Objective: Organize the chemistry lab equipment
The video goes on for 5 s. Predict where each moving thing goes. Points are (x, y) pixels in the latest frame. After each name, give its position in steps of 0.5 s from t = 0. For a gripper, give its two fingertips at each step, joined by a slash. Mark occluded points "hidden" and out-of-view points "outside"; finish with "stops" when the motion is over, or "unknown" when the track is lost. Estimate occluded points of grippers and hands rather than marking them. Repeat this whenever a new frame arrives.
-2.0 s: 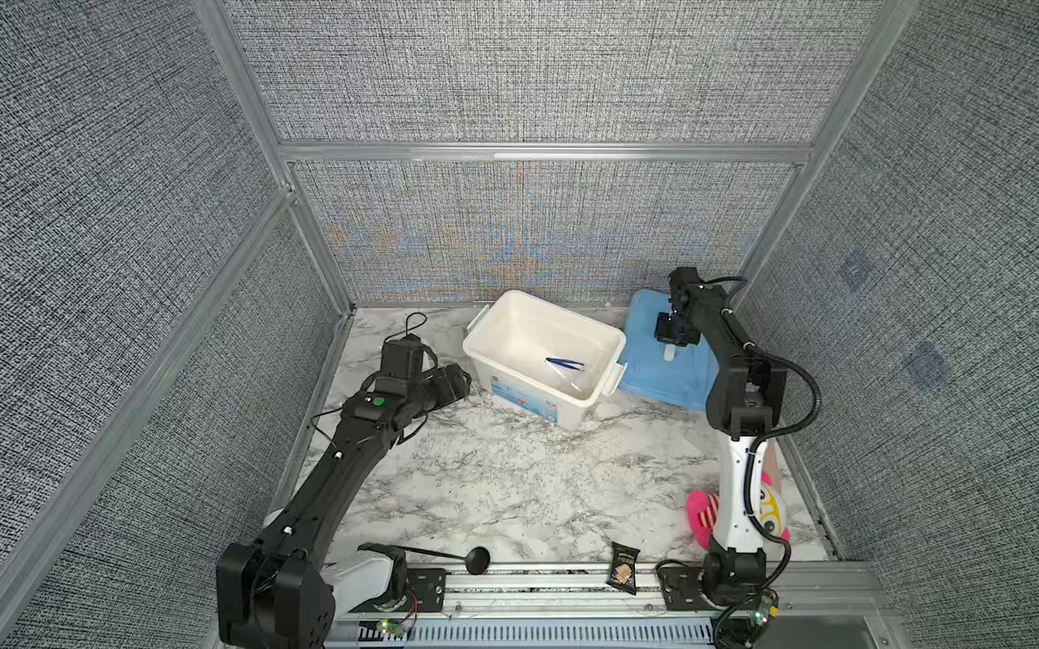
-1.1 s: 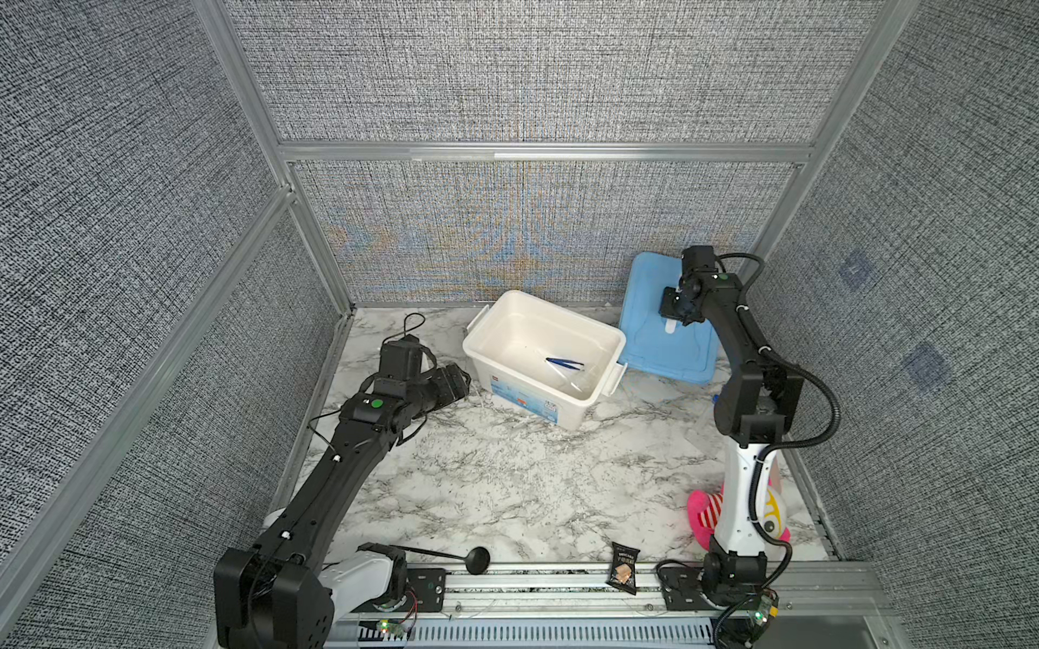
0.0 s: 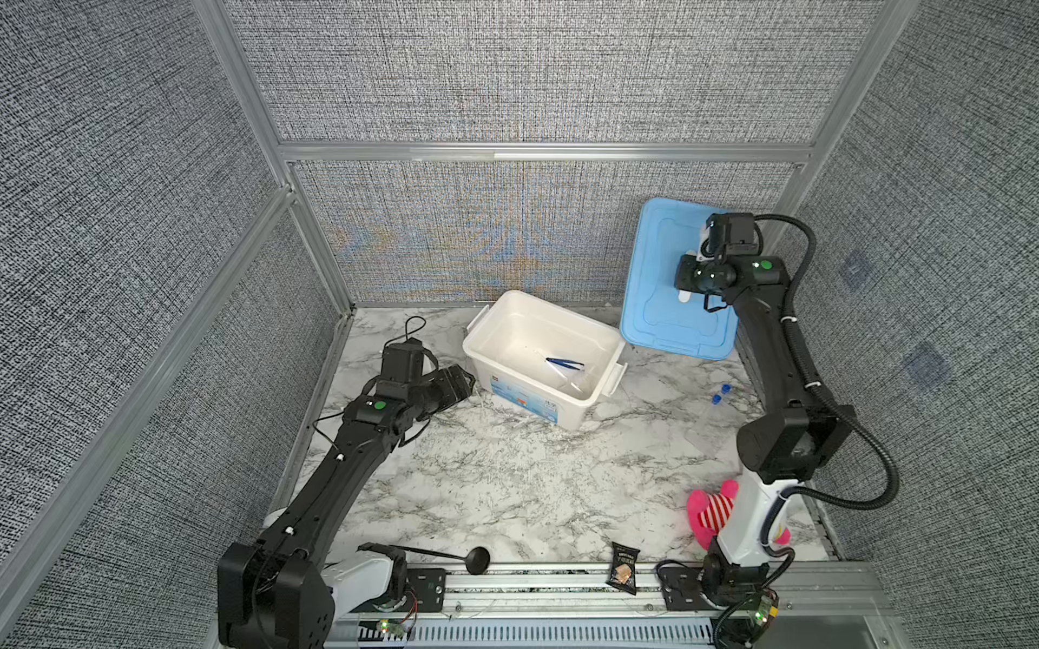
blue lid with white handle: (685, 281) (607, 297) (558, 331) (547, 349) stops
robot's left gripper: (444, 395)/(473, 379) (450, 390)/(476, 374) (461, 380)/(484, 363) (469, 374)/(491, 357) (471, 371)/(493, 353) (472, 374)/(494, 356) (473, 373)/(494, 355) (474, 372)/(495, 353) stops
robot's right gripper: (684, 274)/(690, 275) (609, 291)/(614, 290) (558, 321)/(563, 320) (544, 340)/(548, 337) (546, 334)/(554, 325) (544, 342)/(551, 334) (541, 348)/(549, 337) (538, 356)/(545, 344) (538, 358)/(544, 346) (545, 344)/(554, 332) (537, 357)/(542, 350)

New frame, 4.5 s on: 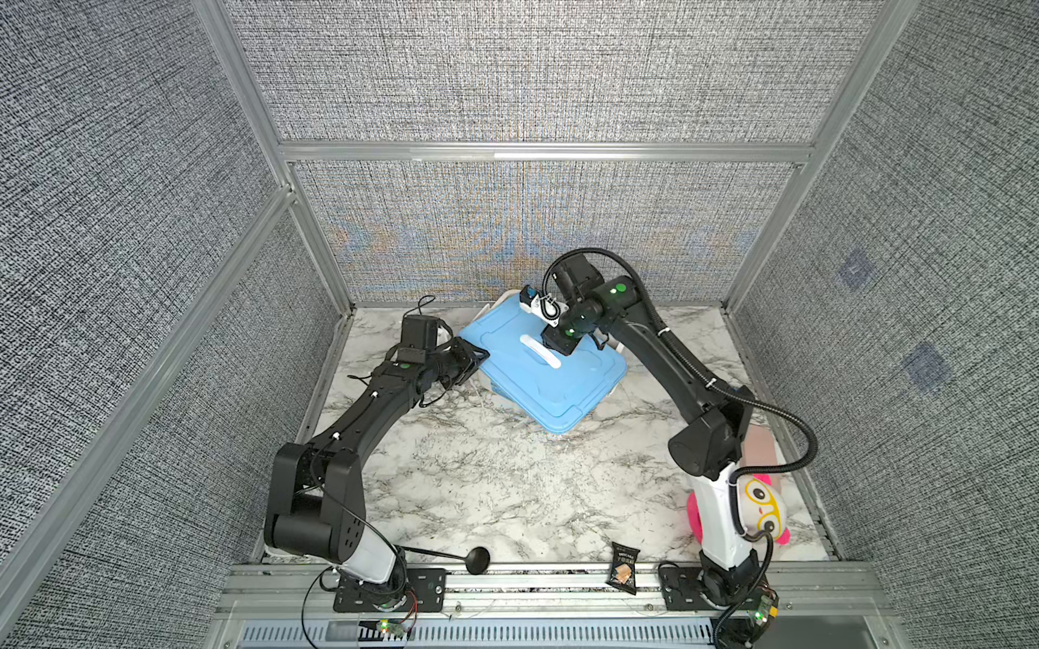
blue lid with white handle: (542, 360) (543, 355) (544, 349) (544, 343) (545, 336) (544, 332) stops
robot's left gripper: (480, 363)/(488, 354) (480, 366)/(487, 356) (477, 369)/(489, 354) (475, 368)/(488, 352) (469, 364)/(483, 348) (460, 359)/(475, 343) (462, 341)/(477, 326) (461, 340)/(477, 328) (465, 336)/(482, 326) (464, 335)/(480, 327) (462, 323)/(478, 316)
robot's right gripper: (545, 344)/(554, 332) (537, 357)/(542, 350) (542, 348)/(545, 342) (547, 340)/(550, 334) (552, 332)/(554, 327) (547, 328)/(548, 324) (546, 320)/(552, 302) (606, 323)/(623, 324) (598, 329)/(612, 334) (599, 319)/(610, 322) (599, 311)/(611, 314)

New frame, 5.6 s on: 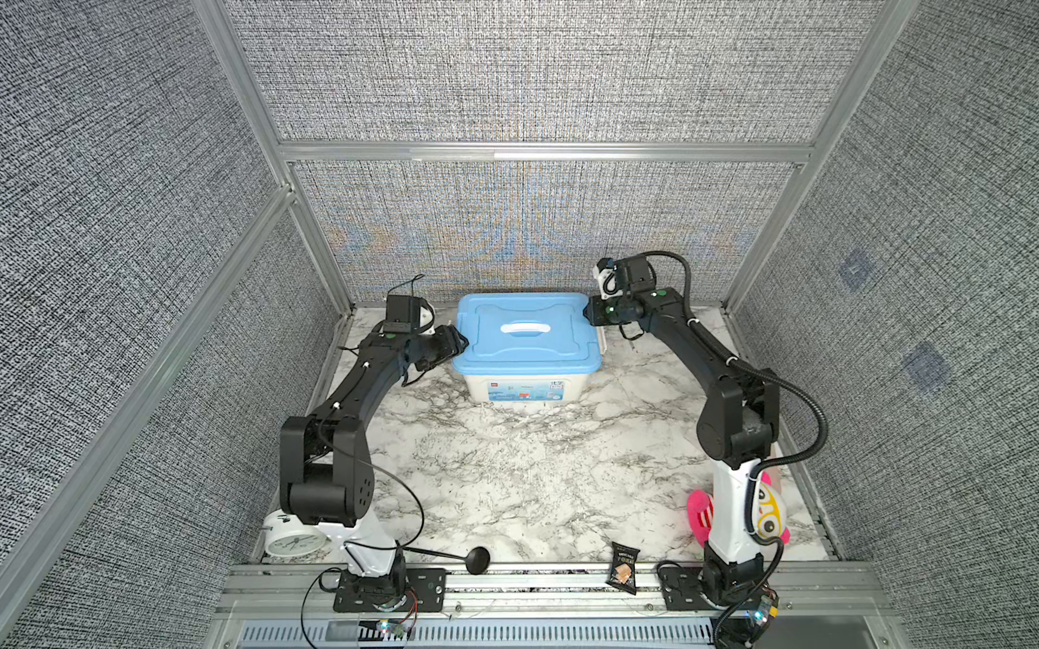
robot's left gripper: (446, 354)/(466, 343) (436, 356)/(458, 336) (441, 347)/(462, 327) (447, 337)/(464, 327) (446, 337)/(462, 332) (447, 337)/(466, 332) (417, 333)/(457, 323) (375, 388)/(419, 377) (381, 389)/(424, 385) stops
robot's right gripper: (584, 315)/(591, 315) (578, 313)/(595, 312) (582, 331)/(606, 341) (577, 332)/(592, 340) (570, 336)/(589, 335) (570, 335)/(590, 331) (591, 327)/(629, 320) (621, 379)/(663, 370) (634, 410)/(674, 399) (644, 412)/(683, 406) (643, 394)/(681, 389)

